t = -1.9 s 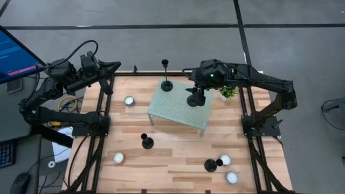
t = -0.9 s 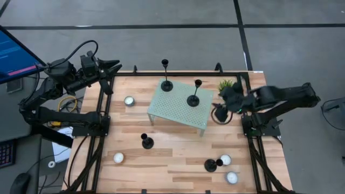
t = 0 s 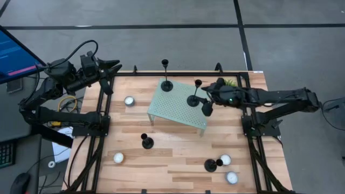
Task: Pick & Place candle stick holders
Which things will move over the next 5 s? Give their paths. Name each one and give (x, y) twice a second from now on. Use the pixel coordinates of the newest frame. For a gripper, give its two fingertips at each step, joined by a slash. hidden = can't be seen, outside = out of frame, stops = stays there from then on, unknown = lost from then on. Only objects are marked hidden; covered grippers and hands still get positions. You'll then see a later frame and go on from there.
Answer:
black candlestick holder: (195, 94) (195, 94) (195, 94) (190, 89) (184, 82) stops
right gripper: (195, 97)/(201, 88) (192, 96)/(197, 86) (192, 92)/(194, 90) (187, 87)/(188, 85) (181, 80)/(182, 79) (179, 81)/(180, 79) (178, 82)/(180, 80) (178, 86)/(181, 79) (182, 88)/(185, 79) (197, 96)/(201, 87) (208, 128)/(212, 119)

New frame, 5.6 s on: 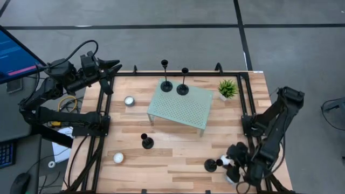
black candlestick holder: (213, 165) (213, 165) (214, 162) (204, 146) (187, 122) (172, 104) (159, 95) (155, 96) (157, 96) stops
left gripper: (120, 61)/(122, 65) (121, 61)/(124, 65) (125, 62)/(128, 66) (128, 63)/(130, 67) (128, 63)/(130, 67) (128, 63)/(130, 67) (128, 63)/(130, 67) (128, 62)/(130, 66) (128, 62)/(130, 66) (128, 64)/(130, 69) (129, 71)/(132, 78)
right gripper: (222, 167)/(226, 157) (214, 168)/(218, 159) (212, 164)/(214, 159) (203, 147)/(204, 145) (185, 122)/(186, 120) (170, 104)/(171, 101) (157, 96)/(158, 94) (153, 96)/(154, 94) (153, 99)/(155, 94) (157, 102)/(160, 95) (168, 107)/(171, 99)

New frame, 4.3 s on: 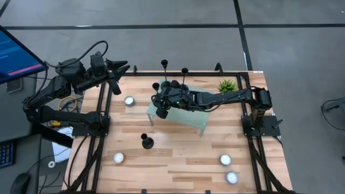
short black candlestick holder: (147, 141) (147, 141) (147, 141) (147, 141) (147, 141) (147, 141) (147, 141) (147, 141) (147, 140) (156, 129) (169, 116)
left gripper: (128, 61)/(130, 66) (128, 68)/(131, 74) (129, 75)/(132, 83) (131, 92)/(133, 100) (134, 111)/(134, 120) (136, 130)/(135, 140) (140, 134)/(142, 143) (144, 133)/(147, 141) (146, 136)/(147, 138) (152, 124)/(154, 127) (165, 114)/(165, 116)
right gripper: (153, 100)/(155, 94) (164, 105)/(167, 97) (175, 111)/(178, 101) (187, 119)/(191, 109) (200, 128)/(204, 118) (213, 137)/(217, 127) (214, 136)/(218, 127) (214, 136)/(218, 127) (214, 136)/(218, 126) (216, 135)/(220, 126) (217, 135)/(221, 126)

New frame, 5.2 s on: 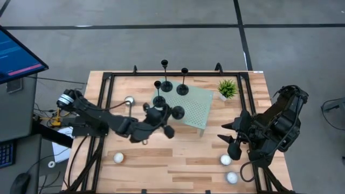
short black candlestick holder: (175, 111) (180, 101) (178, 101) (178, 101) (178, 101) (178, 101) (177, 103) (175, 103) (173, 103) stops
left gripper: (171, 110)/(171, 113) (177, 99)/(178, 101) (176, 99)/(177, 102) (177, 99)/(178, 101) (177, 98)/(178, 101) (177, 97)/(178, 100) (175, 99)/(176, 102) (174, 99)/(175, 102) (173, 99)/(174, 101) stops

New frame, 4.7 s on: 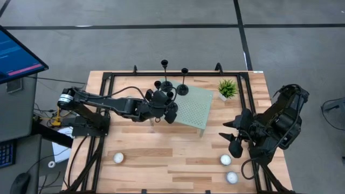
left gripper: (171, 99)/(172, 101) (170, 98)/(173, 102) (170, 97)/(175, 103) (169, 96)/(175, 102) (168, 94)/(174, 100) (162, 96)/(165, 102) (147, 103)/(147, 105) (143, 102)/(143, 103) (140, 101)/(140, 102) stops
right gripper: (218, 134)/(223, 124) (218, 134)/(223, 124) (218, 134)/(223, 124) (218, 134)/(223, 124) (217, 132)/(222, 122) (209, 124)/(213, 116) (187, 118)/(188, 114) (174, 117)/(175, 114) (168, 115)/(169, 113) (170, 113)/(171, 111) (172, 112)/(173, 110)

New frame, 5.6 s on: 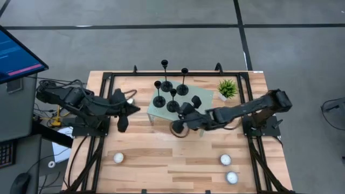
white candle in copper tin: (119, 158) (119, 158) (119, 158) (119, 158) (119, 158) (119, 158) (118, 157) (118, 156) (130, 152) (149, 147) (168, 143)
left gripper: (140, 108)/(140, 109) (135, 129)/(134, 135) (128, 145)/(125, 154) (120, 151)/(116, 162) (121, 152)/(117, 163) (121, 153)/(117, 163) (121, 152)/(117, 162) (120, 151)/(116, 161) (132, 147)/(127, 157) (151, 143)/(146, 152) (170, 138)/(165, 147)
right gripper: (175, 110)/(176, 108) (188, 116)/(189, 115) (196, 120)/(196, 119) (196, 120)/(197, 119) (196, 120)/(197, 119) (196, 121)/(196, 119) (196, 121)/(196, 120) (196, 122)/(196, 121) (201, 125)/(201, 123) (208, 129)/(209, 127) (216, 132)/(216, 131)

